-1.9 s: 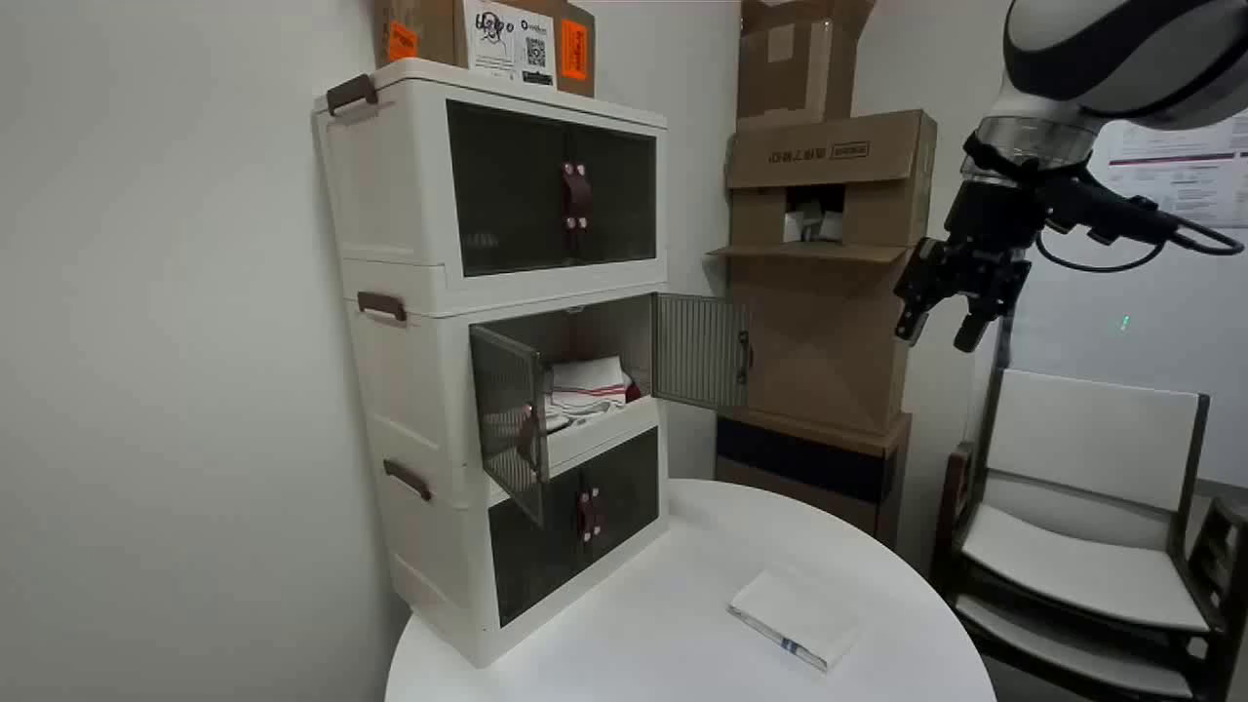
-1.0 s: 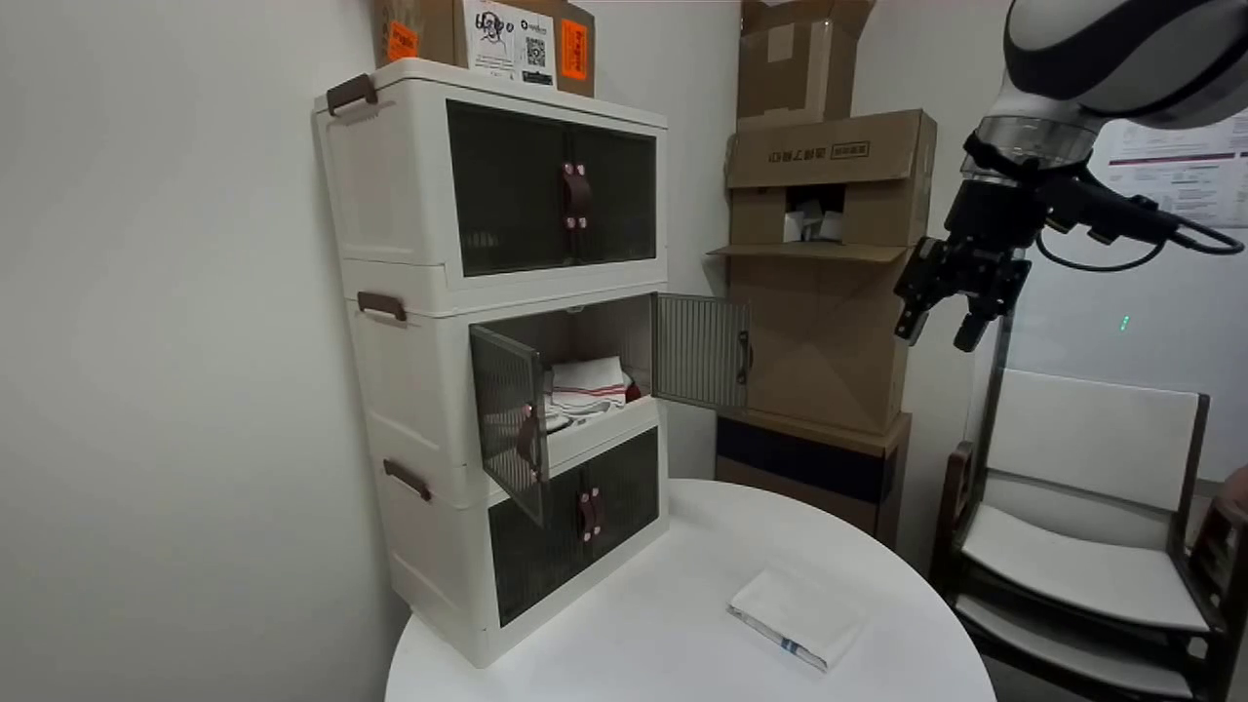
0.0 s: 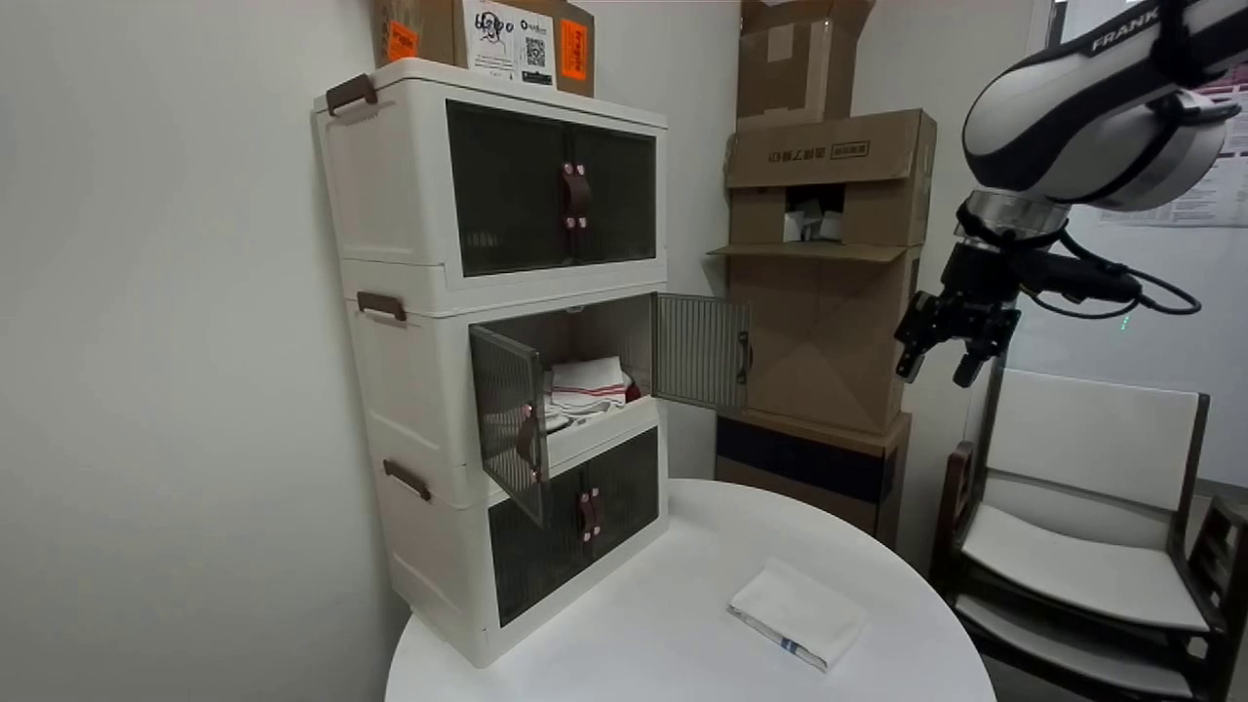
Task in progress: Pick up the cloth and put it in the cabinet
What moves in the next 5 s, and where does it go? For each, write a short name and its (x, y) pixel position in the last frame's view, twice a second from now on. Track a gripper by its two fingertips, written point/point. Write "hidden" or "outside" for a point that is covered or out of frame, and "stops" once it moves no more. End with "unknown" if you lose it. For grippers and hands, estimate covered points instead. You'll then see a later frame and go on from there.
white cloth with blue stripes: (796, 616) (796, 616) (796, 616) (796, 616) (796, 616) (796, 616) (796, 616) (796, 616) (796, 616) (792, 614) (764, 587)
gripper: (960, 385)/(907, 382) (943, 440)/(890, 441) (913, 495)/(860, 498) (909, 514)/(856, 518) (878, 531)/(825, 532) (866, 554)/(815, 559) (866, 584)/(817, 588) (869, 602)/(819, 605) (864, 609)/(814, 610) (848, 615)/(809, 615) (814, 610)/(804, 609)

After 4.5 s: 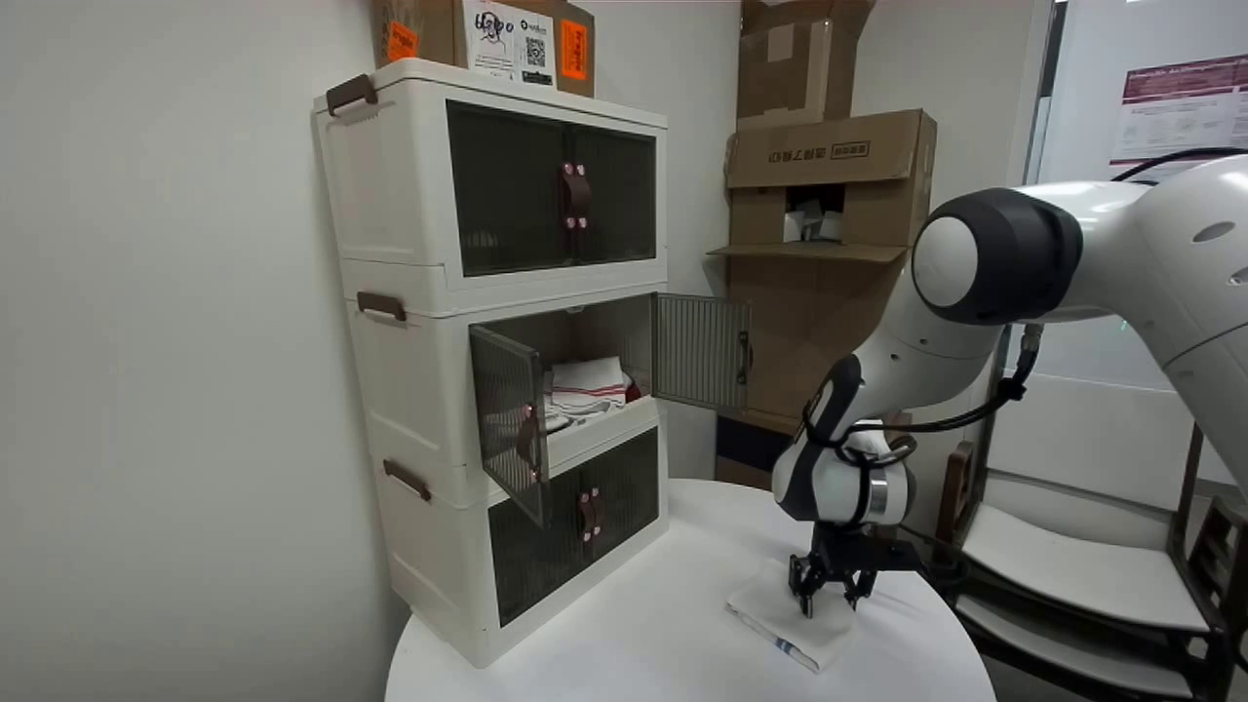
white cloth with blue stripes: (792, 614) (762, 585) (733, 556) (702, 504) (656, 435) (617, 370) (600, 355) (599, 360) (585, 371) (569, 385) (569, 388)
gripper: (846, 614)/(809, 615) (811, 608)/(803, 608) (760, 555)/(754, 553) (722, 492)/(717, 489) (675, 430)/(670, 428) (630, 352)/(625, 348) (612, 342)/(607, 338) (612, 346)/(608, 342) (601, 357)/(597, 353) (573, 375)/(569, 372) (562, 369)/(557, 366)

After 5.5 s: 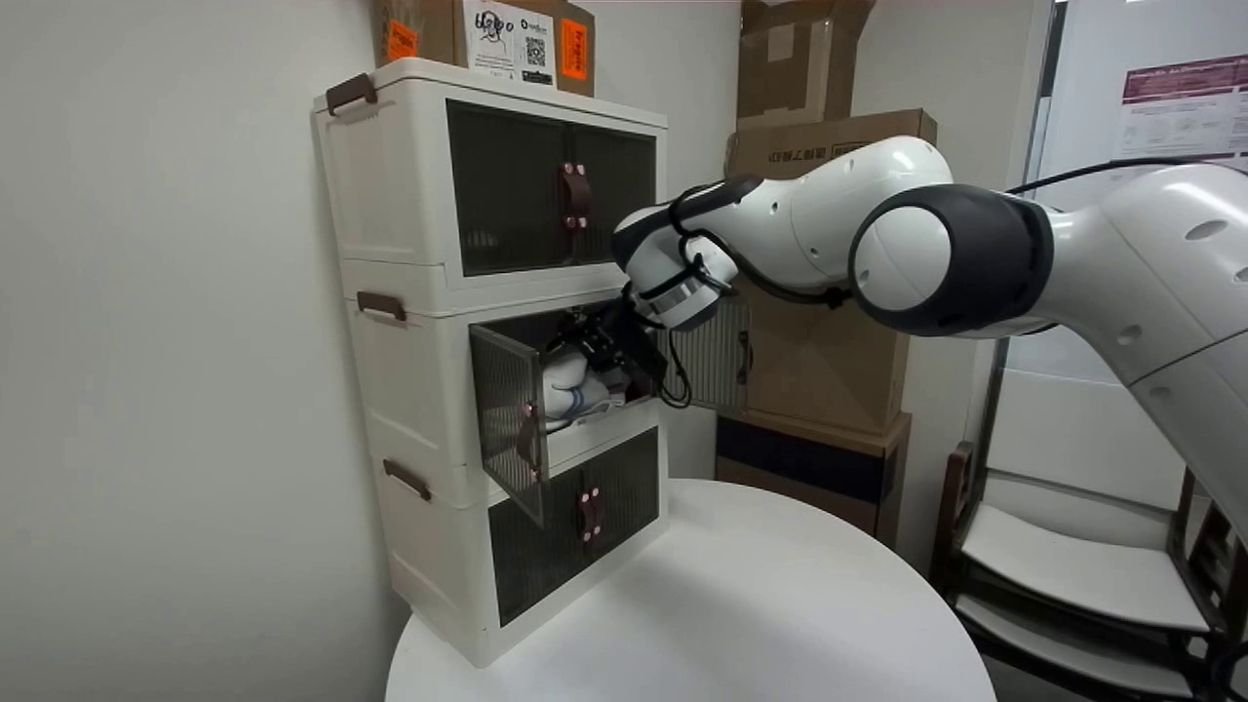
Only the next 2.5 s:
gripper: (570, 375)/(548, 356) (587, 379)/(553, 351) (615, 366)/(580, 344) (659, 352)/(624, 334) (749, 366)/(715, 368) (777, 374)/(737, 375)

